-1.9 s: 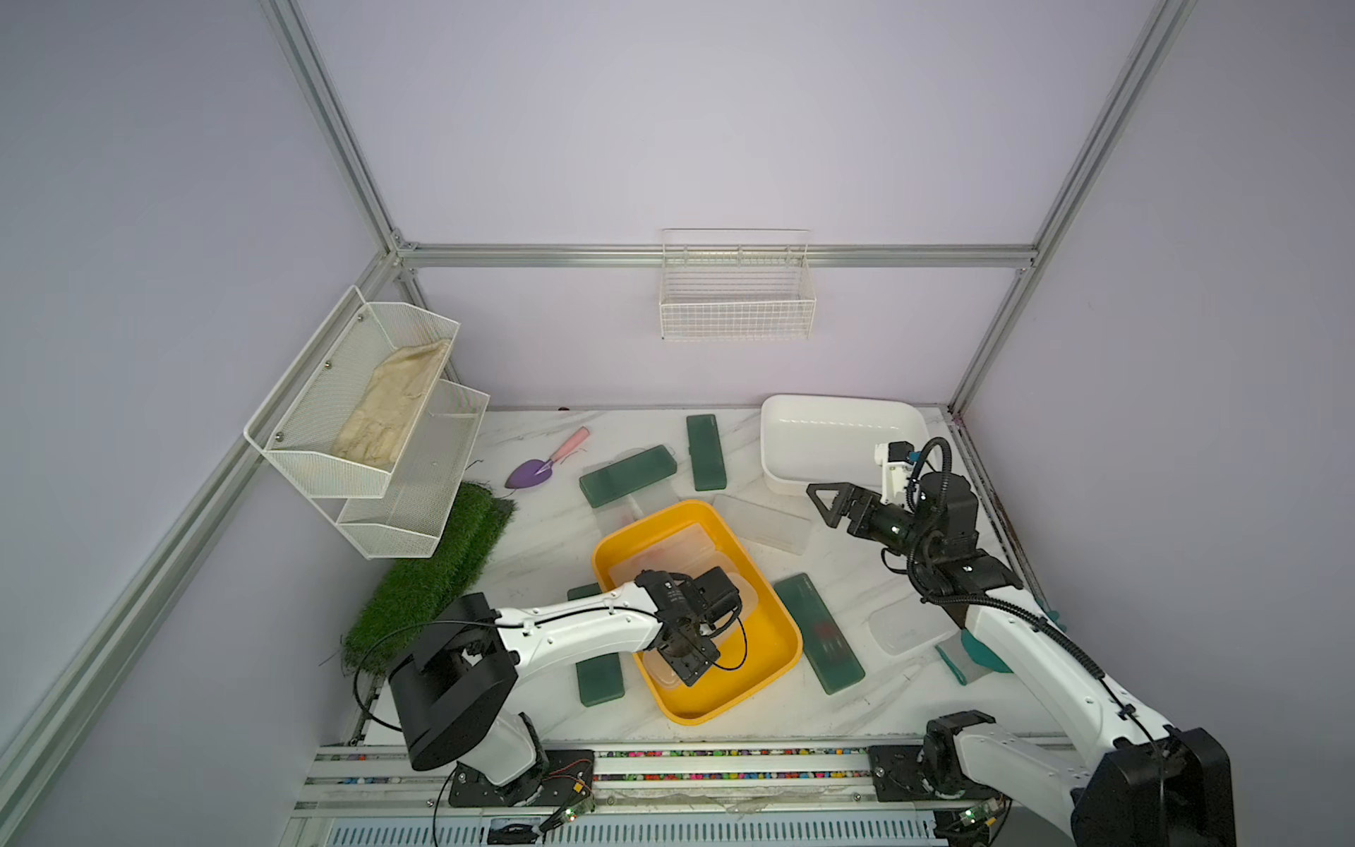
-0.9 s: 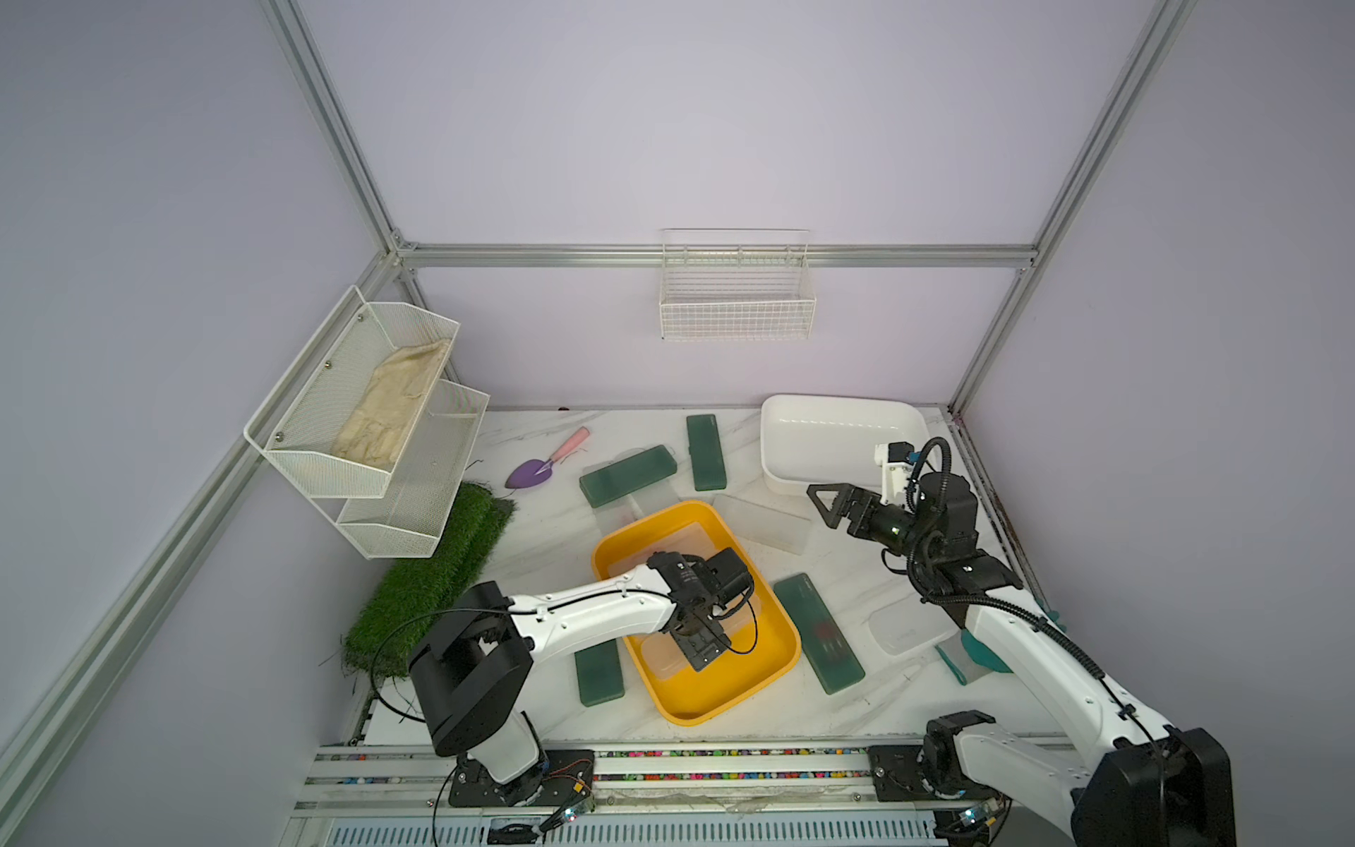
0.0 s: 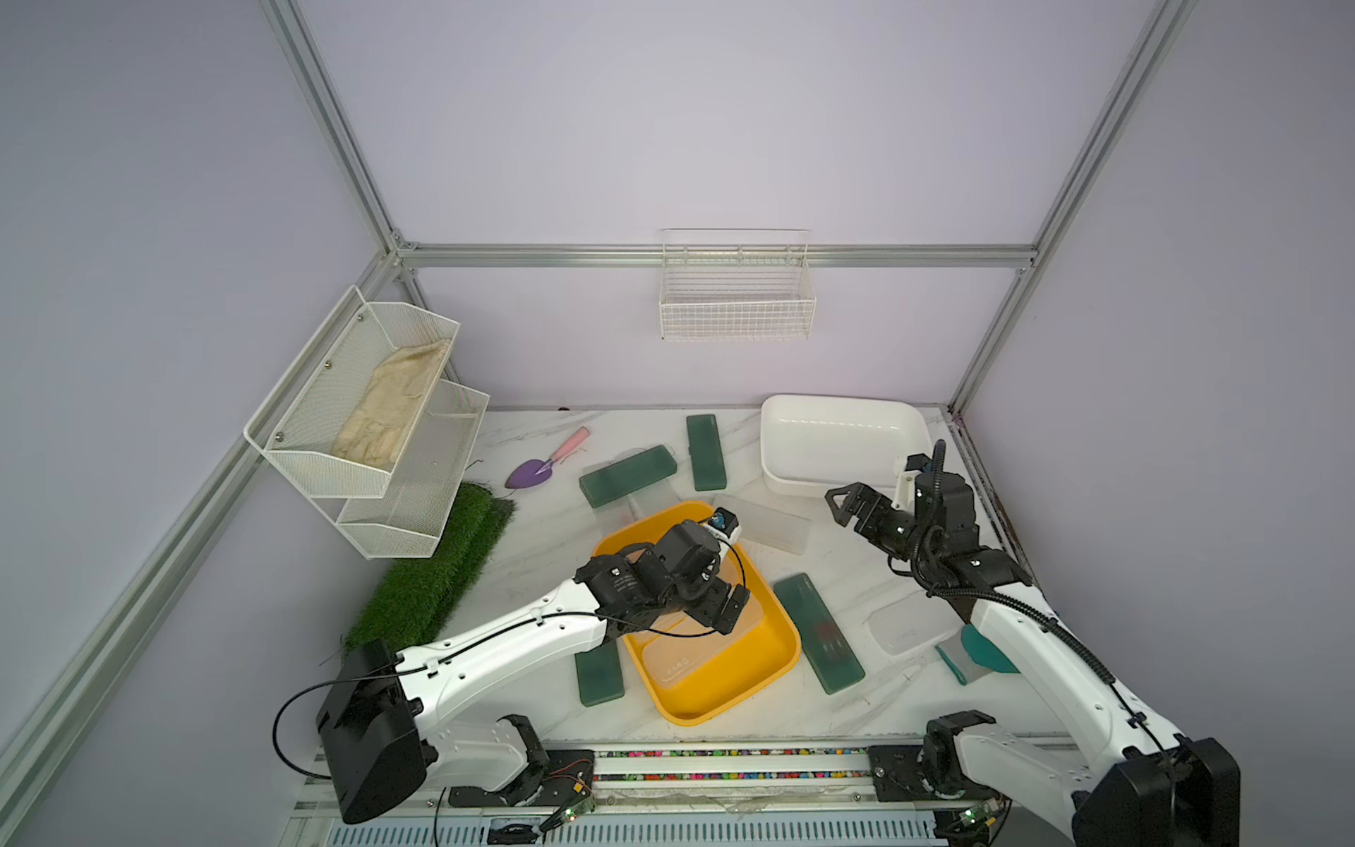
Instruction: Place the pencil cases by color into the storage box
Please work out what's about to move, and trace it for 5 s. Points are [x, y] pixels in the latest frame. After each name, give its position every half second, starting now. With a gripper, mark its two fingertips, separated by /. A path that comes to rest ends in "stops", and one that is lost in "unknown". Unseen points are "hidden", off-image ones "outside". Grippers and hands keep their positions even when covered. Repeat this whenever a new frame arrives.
translucent white pencil case: [925, 616] [925, 616] [925, 616] [925, 616] [926, 616] [928, 613] [935, 595] [929, 570] [919, 541] [914, 525] [912, 521]
robot's left gripper: [698, 568]/[746, 600] [700, 589]/[749, 616] [705, 591]/[751, 622] [715, 592]/[759, 625] [718, 599]/[761, 633] [720, 600]/[763, 635] [741, 586]/[787, 615] [743, 559]/[791, 566] [718, 546]/[755, 537] [712, 532]/[735, 522] [715, 522]/[723, 517]
robot's right gripper: [828, 494]/[863, 519] [849, 521]/[888, 558] [867, 548]/[906, 591] [892, 581]/[931, 627] [888, 603]/[928, 647] [889, 605]/[920, 641] [897, 586]/[927, 623] [898, 571]/[932, 604] [881, 560]/[918, 585] [876, 553]/[914, 575] [869, 552]/[906, 573]

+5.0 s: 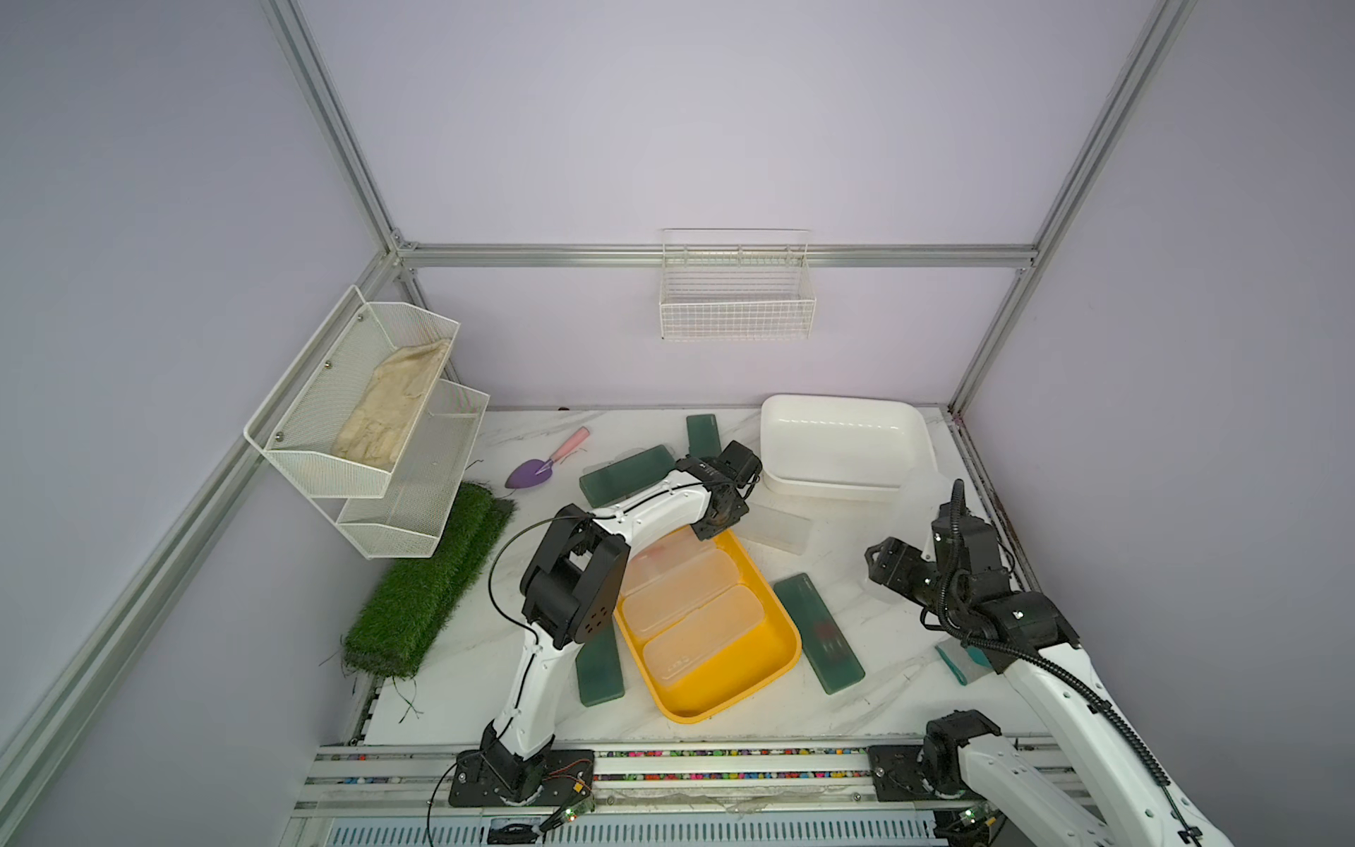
translucent white pencil case: [703, 635] [709, 627] [727, 620] [739, 616] stops
translucent white pencil case: [912, 521] [908, 521] [882, 528] [831, 543] [798, 560] [790, 573] [781, 586] [777, 594] [778, 599] [779, 604] [779, 614]
robot's left gripper: [715, 522]/[723, 518] [699, 514]/[704, 508] [679, 522]/[682, 515] [686, 529]/[696, 482] [676, 487]/[707, 447] [656, 474]/[708, 454] [665, 494]/[723, 496] [642, 504]/[702, 511] stops
robot's right gripper: [869, 553]/[907, 573] [862, 551]/[900, 569] [846, 555]/[884, 571] [802, 567]/[842, 576] [770, 592]/[813, 597] [757, 612]/[801, 619] [755, 616]/[801, 624] [754, 626]/[801, 633] [764, 629]/[811, 637] [765, 622]/[810, 632] [758, 637]/[802, 646]

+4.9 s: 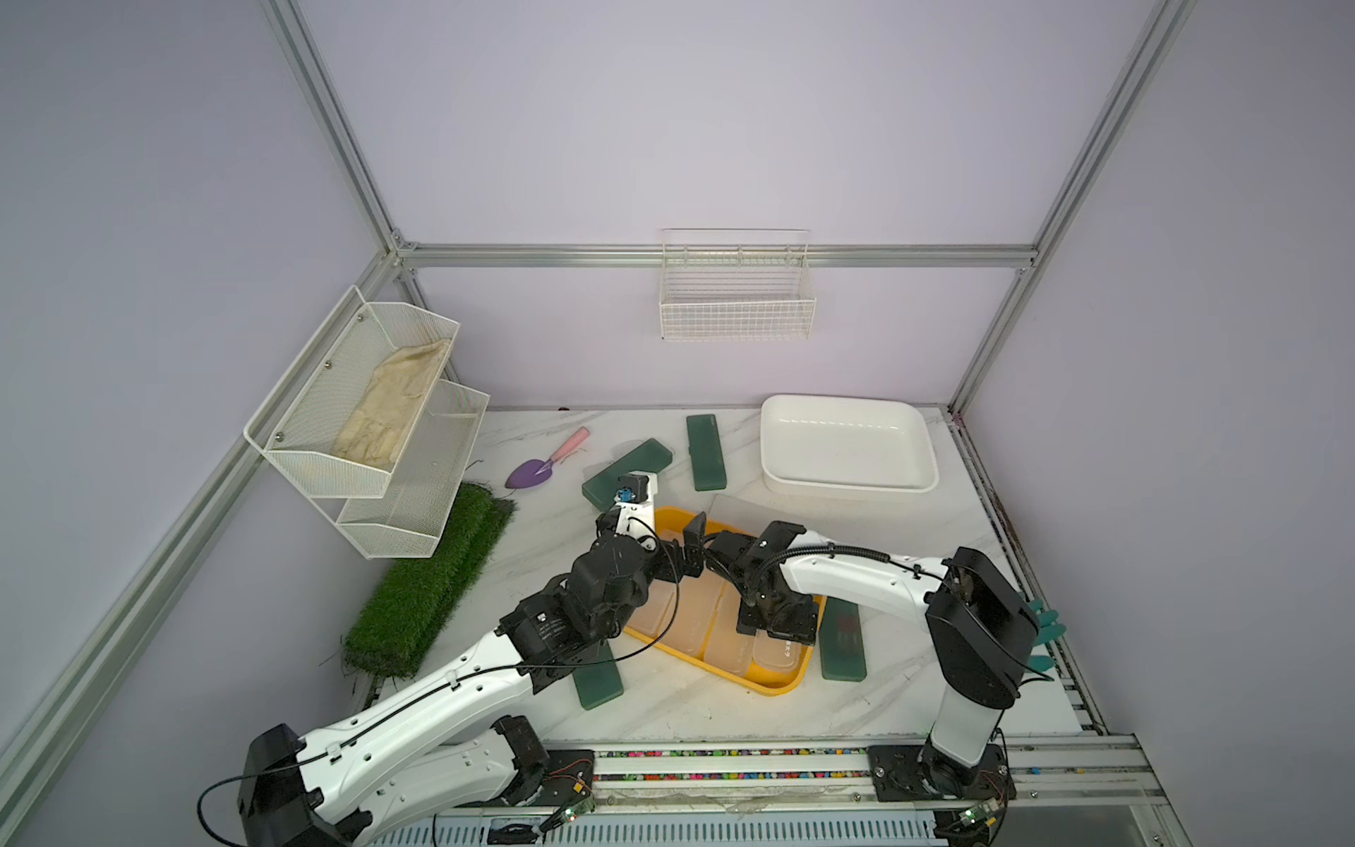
yellow storage box: [714, 599] [714, 599] [714, 599] [714, 599] [714, 599] [714, 599] [714, 599] [714, 599] [726, 601] [742, 603] [752, 603]
translucent white pencil case: [656, 582] [656, 582] [656, 582] [656, 582] [656, 582] [656, 582] [656, 582] [656, 582] [665, 586] [679, 590] [688, 593]
translucent white pencil case: [694, 595] [694, 595] [694, 595] [694, 595] [694, 595] [694, 595] [694, 595] [694, 595] [703, 597] [718, 600] [728, 601]
translucent white pencil case: [739, 614] [737, 612] [737, 612] [737, 612] [737, 612] [737, 612] [737, 612] [737, 612] [746, 612] [762, 613] [773, 614]
translucent white pencil case: [779, 612] [779, 623] [779, 627] [779, 627] [779, 627] [779, 627] [779, 627] [779, 627] [790, 627] [806, 626] [817, 625]
dark green pencil case with red mark: [841, 623] [841, 623] [841, 623] [841, 623] [841, 623] [841, 623] [841, 623] [841, 623] [848, 623] [865, 624] [877, 625]
robot's left gripper: [645, 505]/[705, 516] [645, 505]/[705, 516] [646, 505]/[705, 515] [646, 505]/[705, 515] [636, 471]/[692, 472] [632, 467]/[685, 469] [602, 505]/[656, 504] [600, 552]/[652, 547] [621, 573]/[672, 567] [644, 583]/[697, 583] [596, 534]/[648, 523]
robot's right gripper: [759, 633]/[803, 642] [755, 642]/[799, 652] [754, 621]/[807, 633] [757, 542]/[805, 554] [820, 486]/[861, 507] [847, 474]/[883, 500] [841, 523]/[882, 545] [832, 565]/[877, 583] [829, 539]/[873, 557] [832, 520]/[876, 538] [814, 503]/[857, 515]

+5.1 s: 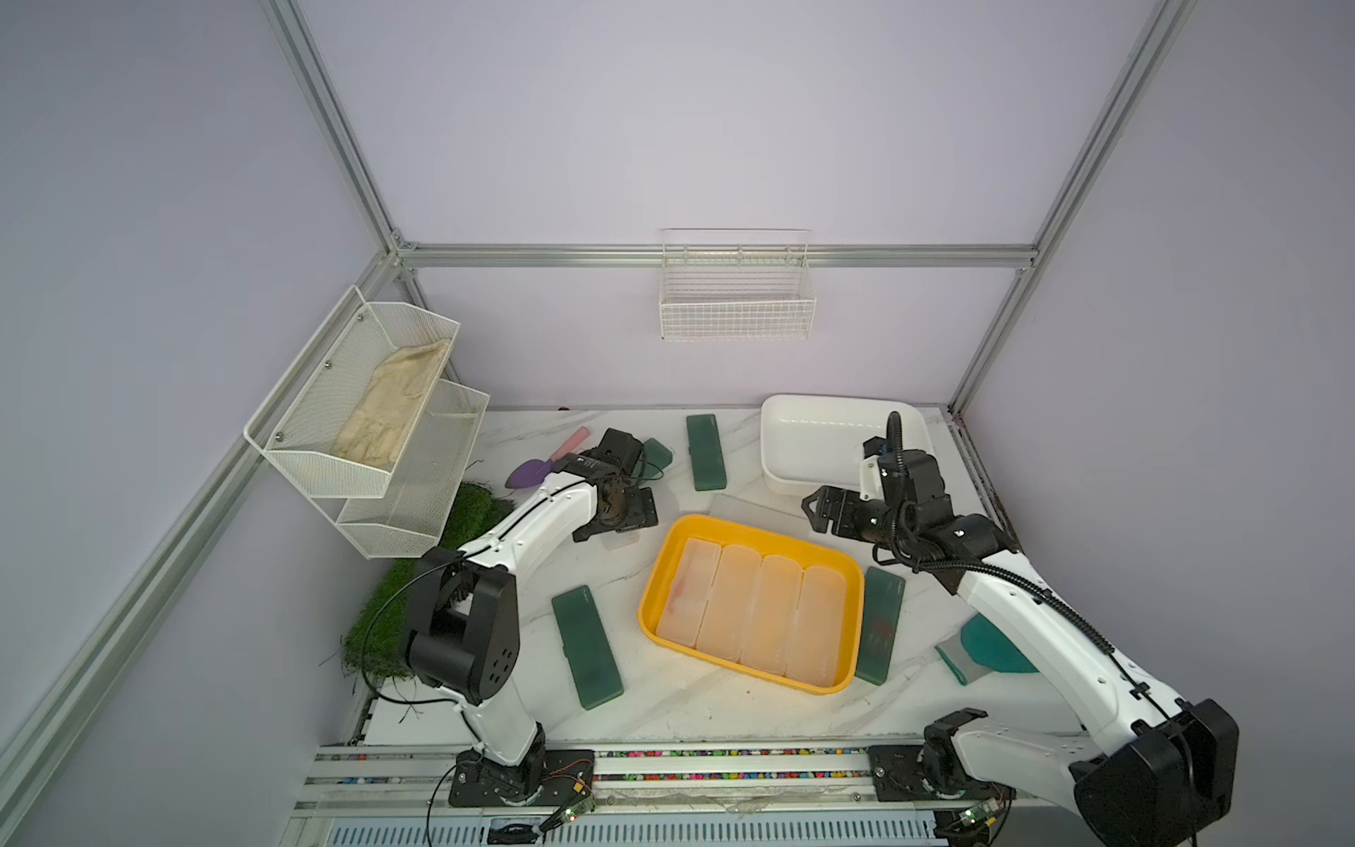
translucent white pencil case: [612, 506] [612, 506] [612, 506] [609, 505] [597, 498] [589, 485] [606, 479] [639, 496] [667, 523] [690, 555] [694, 567]
robot's left gripper: [595, 530]/[646, 519] [597, 537]/[643, 525] [597, 537]/[638, 524] [596, 533]/[627, 525] [555, 533]/[589, 534] [537, 518]/[573, 519] [559, 508]/[599, 510] [600, 516]/[640, 522] [629, 539]/[669, 547] [659, 572]/[697, 586] [666, 585]/[703, 597]

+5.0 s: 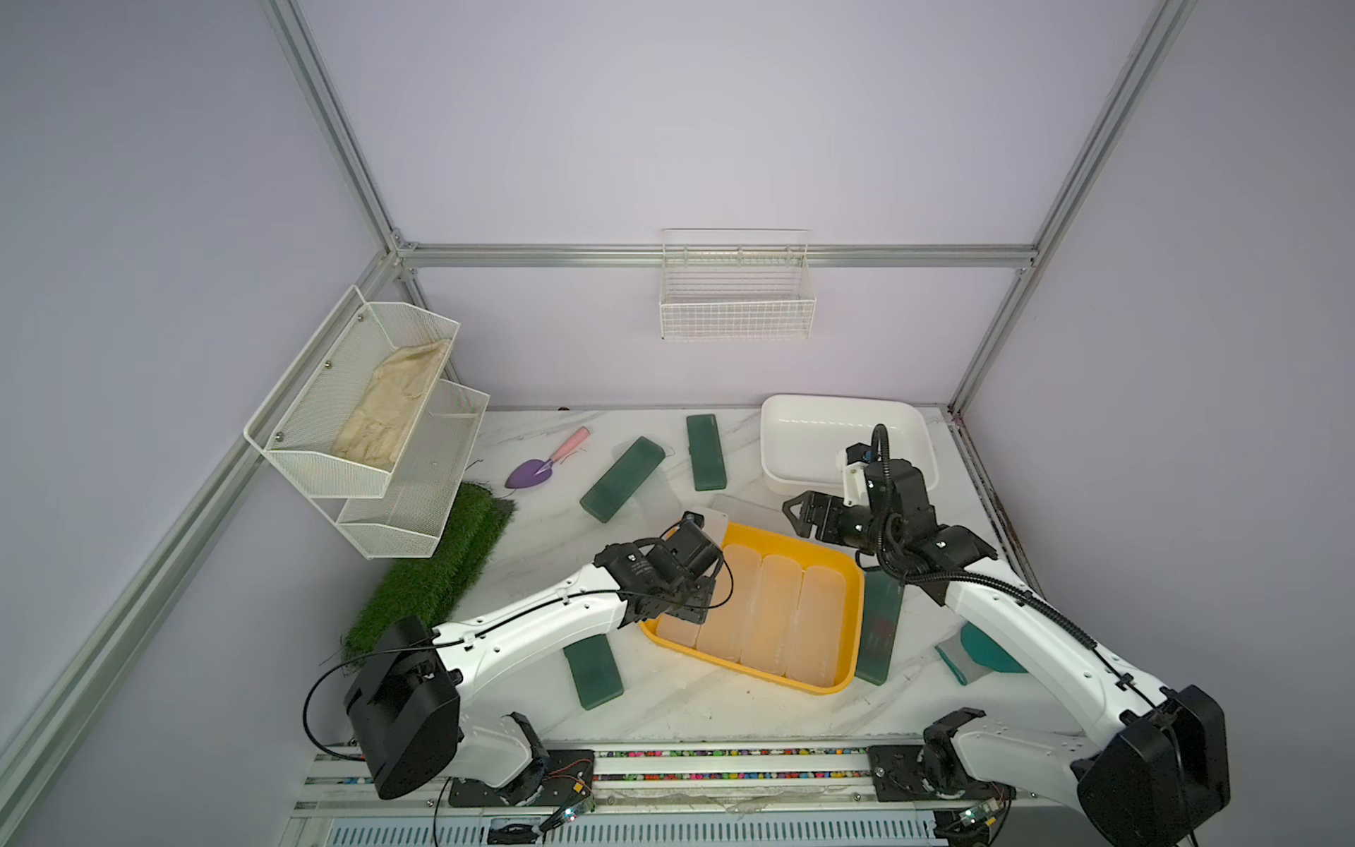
robot's left gripper: [666, 585]/[703, 597] [666, 597]/[703, 609] [668, 601]/[705, 613] [661, 596]/[703, 607] [655, 587]/[706, 602] [641, 554]/[694, 556] [617, 559]/[666, 550] [581, 573]/[627, 550] [568, 584]/[613, 557] [563, 575]/[610, 550] [558, 571]/[605, 546]
robot's right gripper: [783, 507]/[821, 515] [782, 509]/[820, 518] [782, 509]/[820, 518] [782, 509]/[820, 518] [783, 509]/[821, 517] [784, 507]/[825, 513] [717, 521]/[760, 517] [670, 517]/[711, 506] [642, 513]/[680, 494] [629, 509]/[665, 487] [627, 508]/[662, 485]

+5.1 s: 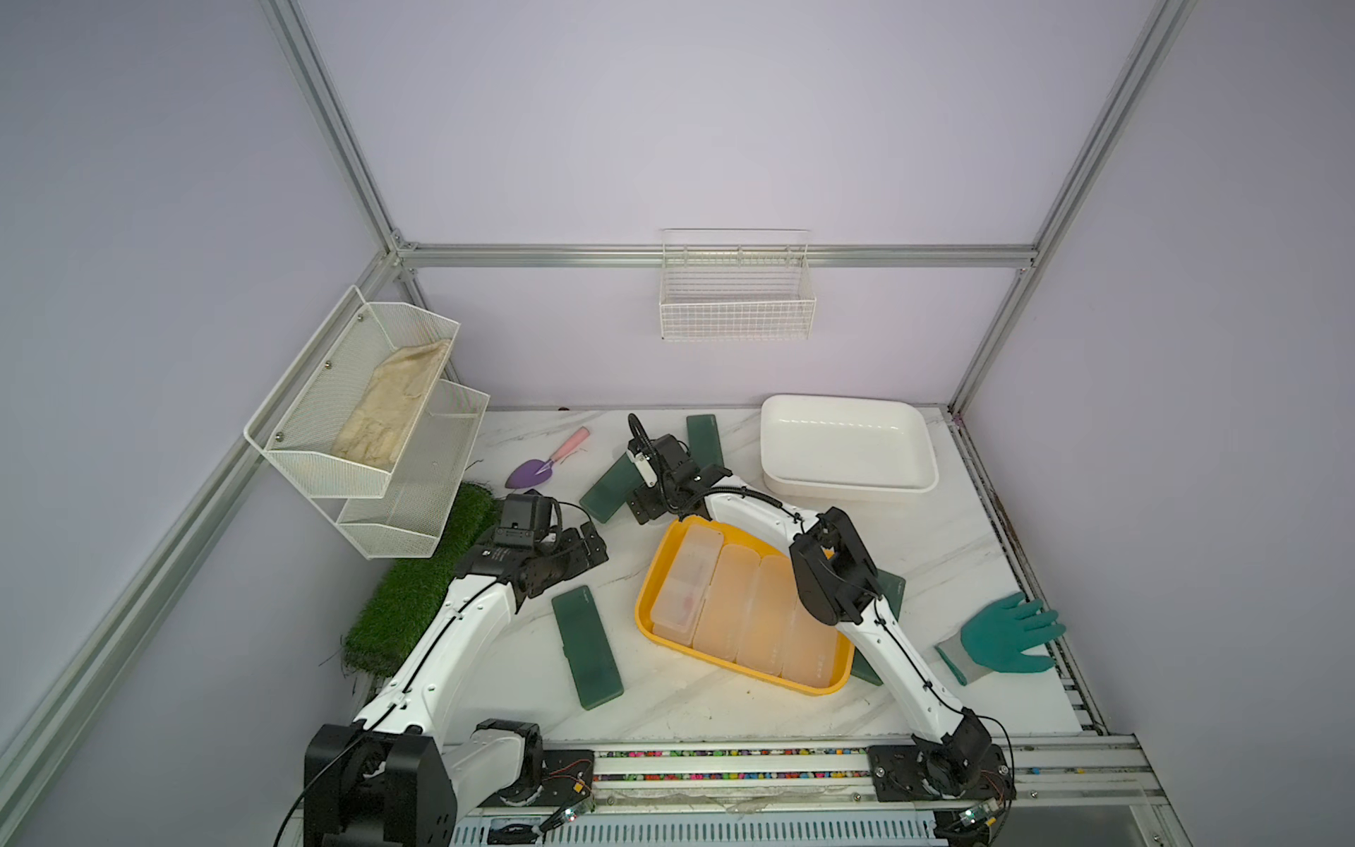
translucent white pencil case: [652, 493] [652, 493] [652, 489] [646, 476] [639, 454] [640, 415] [665, 373] [747, 426] [771, 502] [751, 562] [733, 591]
dark green pencil case: [620, 481] [614, 485] [620, 481] [614, 483] [596, 492] [589, 517] stops
robot's left gripper: [557, 570]/[604, 545] [553, 565]/[600, 540] [553, 563]/[600, 537] [553, 563]/[600, 536] [540, 560]/[586, 530] [540, 557]/[585, 527] [548, 555]/[591, 526] [559, 540]/[601, 513] [604, 532]/[653, 523] stops
robot's right gripper: [627, 506]/[662, 483] [635, 504]/[663, 484] [645, 497]/[671, 473] [651, 498]/[668, 467] [645, 482]/[659, 449] [646, 450]/[660, 418] [665, 422]/[699, 394] [731, 461]/[777, 453] [762, 517]/[806, 523] [726, 579]/[770, 584] [716, 610]/[760, 617]

